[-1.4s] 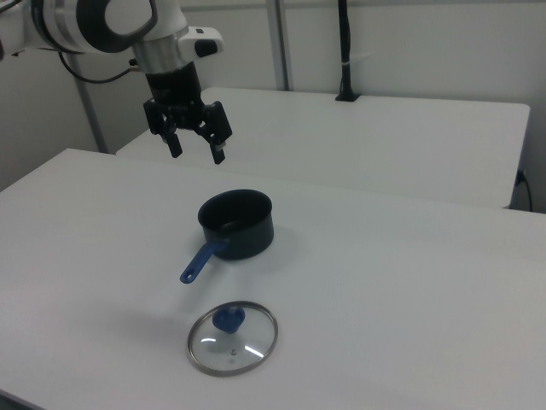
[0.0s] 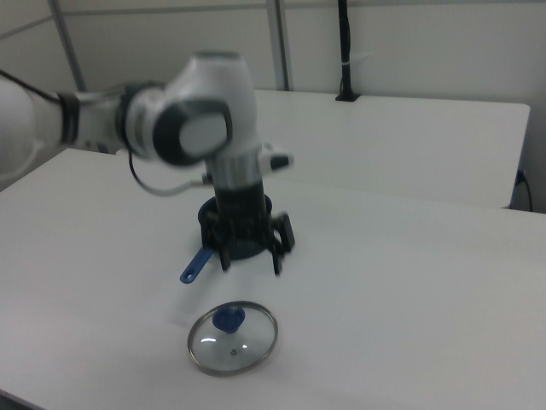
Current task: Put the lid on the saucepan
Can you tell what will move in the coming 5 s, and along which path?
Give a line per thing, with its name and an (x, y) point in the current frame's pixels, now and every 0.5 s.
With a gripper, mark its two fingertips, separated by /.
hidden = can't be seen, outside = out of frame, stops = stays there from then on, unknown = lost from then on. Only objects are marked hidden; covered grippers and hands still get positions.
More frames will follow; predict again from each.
glass lid with blue knob: (233, 337) (233, 337) (233, 337) (231, 335) (237, 318) (244, 273) (251, 210) (244, 207) (237, 203) stops
robot gripper: (225, 270)/(278, 274) (214, 290)/(264, 297) (203, 310)/(250, 319) (211, 315)/(244, 324) (217, 299)/(247, 305) (227, 254)/(252, 260) (239, 190)/(255, 199) (236, 190)/(249, 200) (233, 189)/(243, 201) (230, 187)/(246, 205) (217, 152)/(234, 174)

